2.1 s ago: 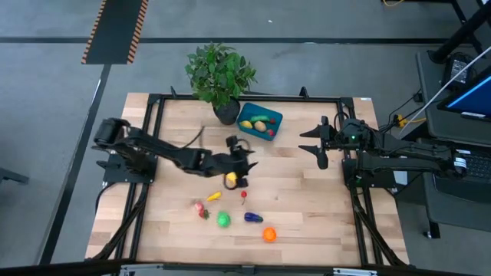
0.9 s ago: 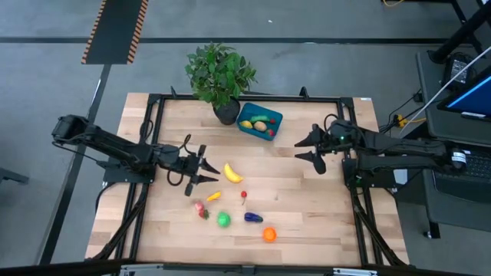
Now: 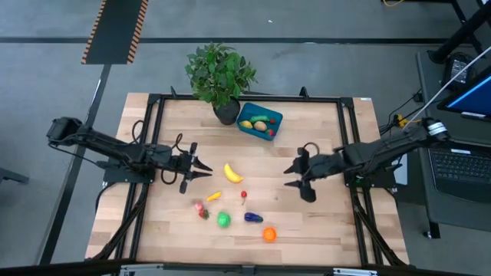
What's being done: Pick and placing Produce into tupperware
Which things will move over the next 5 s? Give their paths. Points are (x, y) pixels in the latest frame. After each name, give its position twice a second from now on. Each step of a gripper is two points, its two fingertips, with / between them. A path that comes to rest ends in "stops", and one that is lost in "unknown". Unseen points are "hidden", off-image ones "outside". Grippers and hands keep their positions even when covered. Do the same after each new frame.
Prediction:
robot's right gripper: (285, 185)/(284, 174) (276, 207)/(276, 195) (259, 216)/(260, 205) (254, 219)/(254, 207) (265, 224)/(265, 213) (270, 235)/(271, 223) (274, 234)/(276, 222) (273, 240)/(274, 227) (269, 245)/(272, 226) (265, 247)/(268, 228) (268, 243)/(272, 225)

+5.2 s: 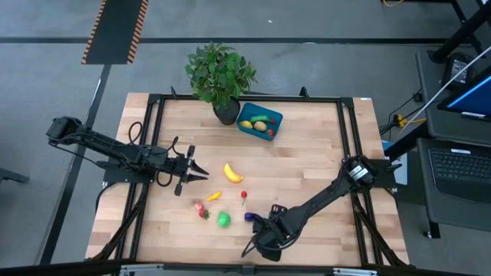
orange toy fruit: hidden hidden hidden hidden hidden hidden hidden (268, 200) (269, 196) (271, 190) (272, 181)
robot's right gripper: (268, 243)/(272, 225) (267, 243)/(271, 225) (268, 240)/(271, 227) (267, 239)/(271, 227) (267, 236)/(270, 223) (270, 213)/(274, 200) (270, 203)/(277, 191) (263, 204)/(271, 193) (262, 205)/(267, 193) (264, 201)/(267, 188) (269, 189)/(271, 176)

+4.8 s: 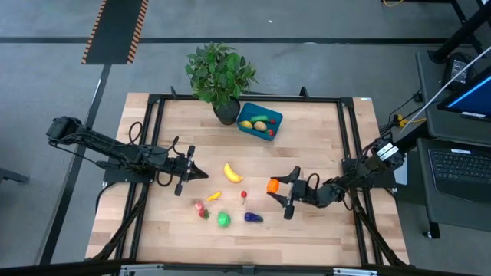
orange toy fruit: (272, 186) (272, 171) (271, 141) (270, 130) (262, 125) (258, 123) (264, 121) (267, 121) (267, 118) (265, 115) (261, 113)
robot's right gripper: (267, 193)/(270, 180) (265, 177)/(269, 165) (264, 145)/(271, 135) (265, 131)/(272, 122) (255, 128)/(262, 119) (252, 126)/(258, 116) (263, 129)/(267, 119) (264, 128)/(268, 118) (263, 123)/(266, 113) (262, 122)/(265, 113) (258, 119)/(261, 110)

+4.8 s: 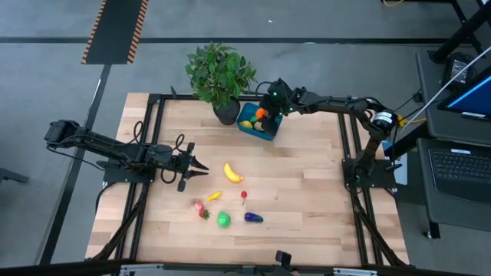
orange toy fruit: (262, 113) (259, 113) (258, 110) (255, 110) (253, 111) (253, 111) (251, 112) stops
robot's right gripper: (258, 120)/(261, 111) (255, 119)/(258, 110) (253, 115)/(256, 106) (252, 118)/(255, 109) (249, 119)/(252, 110) (251, 118)/(254, 109) (250, 118)/(254, 108) (251, 116)/(254, 109) (252, 120)/(254, 112) (263, 133)/(265, 124) (267, 152)/(267, 141)

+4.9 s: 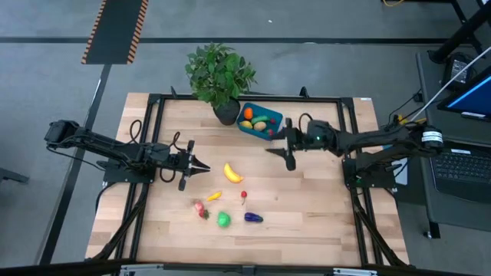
robot's right gripper: (266, 149)/(266, 139) (269, 159)/(267, 149) (274, 171)/(270, 161) (271, 176)/(268, 166) (275, 189)/(272, 178) (270, 203)/(268, 192) (266, 213)/(264, 201) (259, 216)/(258, 205) (253, 221)/(253, 210) (252, 223)/(253, 212) (252, 229)/(253, 217)

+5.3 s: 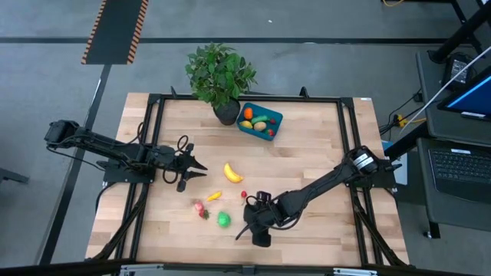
purple toy eggplant: hidden hidden hidden hidden hidden hidden hidden hidden (282, 172) (285, 169) (291, 165)
robot's right gripper: (252, 227)/(253, 216) (254, 224)/(256, 213) (253, 224)/(255, 213) (251, 223)/(252, 212) (251, 220)/(252, 214) (252, 221)/(252, 215) (250, 210)/(251, 204) (266, 186)/(267, 179) (279, 176)/(280, 170) (282, 173)/(282, 167) (287, 170)/(287, 164)

